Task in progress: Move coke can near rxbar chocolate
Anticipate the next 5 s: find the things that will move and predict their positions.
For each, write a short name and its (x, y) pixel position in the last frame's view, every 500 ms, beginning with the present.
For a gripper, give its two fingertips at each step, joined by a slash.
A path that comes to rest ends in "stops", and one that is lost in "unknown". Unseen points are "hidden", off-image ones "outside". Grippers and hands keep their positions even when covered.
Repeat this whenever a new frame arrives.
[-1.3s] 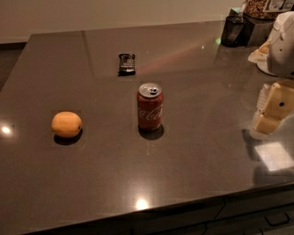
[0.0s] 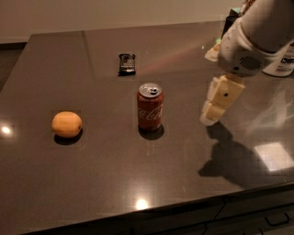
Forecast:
red coke can: (150, 107) (150, 107) (150, 107) (150, 107) (148, 105) (148, 93) (149, 78) (148, 68) (144, 63) (143, 63) (141, 62)
robot gripper: (206, 122)/(206, 56) (177, 121)/(178, 61) (161, 122)/(161, 65) (151, 122)/(152, 72) (146, 113)/(145, 84) (145, 99)/(143, 74) (145, 82)/(145, 61) (142, 71)/(143, 52) (139, 65)/(139, 48) (137, 64)/(138, 47) (135, 64)/(136, 47)

